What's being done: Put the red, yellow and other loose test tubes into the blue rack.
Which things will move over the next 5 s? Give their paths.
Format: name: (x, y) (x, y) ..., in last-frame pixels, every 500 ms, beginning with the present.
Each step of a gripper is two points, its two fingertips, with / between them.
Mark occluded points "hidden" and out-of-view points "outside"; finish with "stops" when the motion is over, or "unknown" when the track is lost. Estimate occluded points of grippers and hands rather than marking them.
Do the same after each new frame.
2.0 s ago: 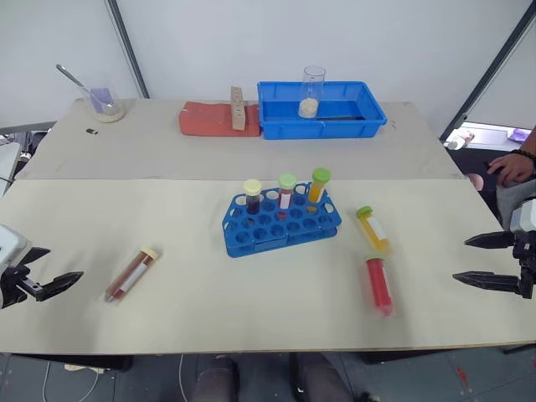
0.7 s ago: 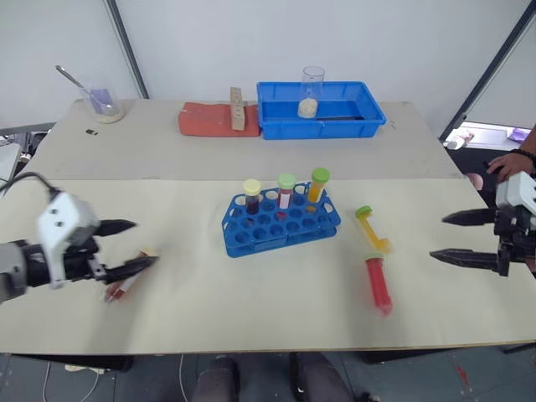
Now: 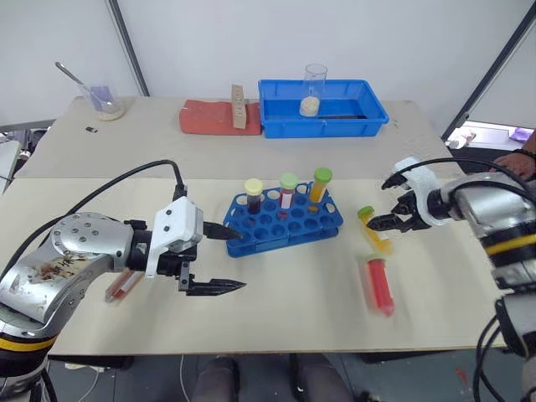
yellow test tube with green cap: (374, 230) (378, 227) (369, 217) (343, 197) (327, 194) (325, 193) (327, 193) (326, 196) (325, 201) (327, 213) (327, 213)
left gripper: (243, 236)/(246, 285) (248, 240)/(253, 288) (247, 236)/(253, 282) (239, 222)/(248, 266) (251, 218)/(263, 259) (254, 216)/(268, 255) (257, 209)/(272, 248) (255, 210)/(270, 248) (256, 213)/(270, 253) (256, 218)/(270, 259) (256, 246)/(260, 292)
right gripper: (390, 212)/(367, 225) (380, 212)/(366, 225) (367, 205)/(355, 216) (345, 184)/(328, 193) (334, 182)/(315, 188) (333, 181)/(314, 185) (336, 182)/(317, 184) (334, 186)/(316, 189) (337, 189)/(316, 194) (357, 202)/(323, 216) (385, 239)/(353, 257)

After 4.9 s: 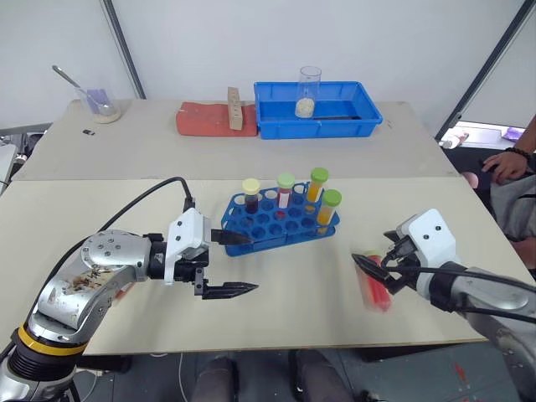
red test tube with green cap: (379, 284) (379, 284) (381, 282) (368, 265) (325, 229) (292, 201) (292, 208) (293, 219) stops
left gripper: (253, 241)/(259, 286) (267, 265)/(264, 316) (276, 274)/(274, 327) (260, 256)/(264, 305) (247, 235)/(256, 278) (237, 217)/(251, 257) (238, 218)/(254, 256) (238, 215)/(254, 253) (168, 216)/(186, 252) (120, 238)/(141, 268) (126, 250)/(148, 274)
right gripper: (384, 234)/(351, 255) (393, 259)/(363, 268) (386, 263)/(367, 276) (367, 252)/(352, 262) (330, 218)/(312, 225) (301, 193)/(282, 198) (301, 201)/(282, 205) (303, 207)/(276, 216) (296, 230)/(279, 262) (265, 243)/(261, 287) (259, 241)/(254, 285)

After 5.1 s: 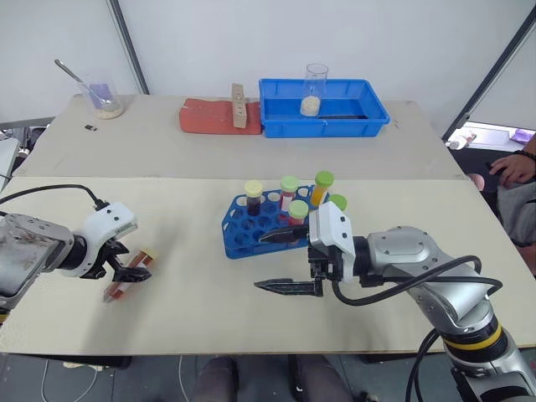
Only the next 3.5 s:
brown test tube with cream cap: (131, 275) (132, 275) (141, 248) (217, 222) (262, 208) (264, 214) (265, 220) (264, 226)
left gripper: (130, 252)/(152, 275) (133, 263)/(142, 274) (144, 237)/(154, 249) (217, 212)/(228, 223) (260, 198)/(273, 209) (259, 206)/(274, 216) (258, 214)/(275, 223) (255, 219)/(281, 237)
right gripper: (259, 240)/(254, 284) (260, 235)/(253, 279) (275, 241)/(269, 285) (304, 245)/(294, 286) (323, 246)/(310, 284) (327, 242)/(311, 278) (331, 238)/(313, 272) (335, 234)/(316, 266)

